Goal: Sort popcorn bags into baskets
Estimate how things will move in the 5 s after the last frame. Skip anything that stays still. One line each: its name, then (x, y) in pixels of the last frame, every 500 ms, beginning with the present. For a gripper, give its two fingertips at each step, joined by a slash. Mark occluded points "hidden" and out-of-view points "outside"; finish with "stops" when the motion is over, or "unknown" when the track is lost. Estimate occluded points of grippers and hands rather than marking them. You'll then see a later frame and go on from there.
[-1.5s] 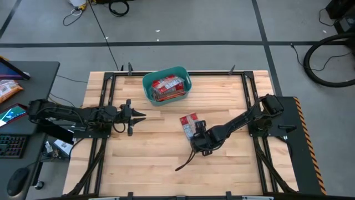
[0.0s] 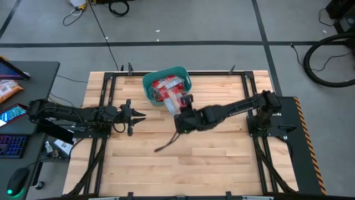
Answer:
red and clear popcorn bag: (176, 103) (166, 94) (164, 88) (167, 85) (169, 84) stops
robot's right gripper: (181, 109)/(181, 109) (170, 96)/(170, 96) (175, 89)/(174, 89) (182, 80)/(181, 76) (186, 80)/(186, 75) (199, 86)/(201, 82) (204, 99)/(206, 96) (210, 104)/(212, 101) (213, 104)/(215, 101) (218, 104)/(219, 102) (220, 106)/(221, 103)

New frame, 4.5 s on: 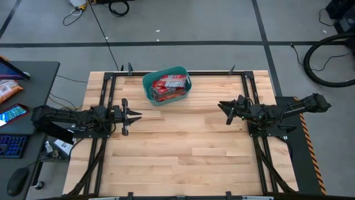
robot's right gripper: (218, 104)/(219, 102) (220, 106)/(221, 103) (219, 107)/(221, 104) (218, 109)/(220, 107) stops

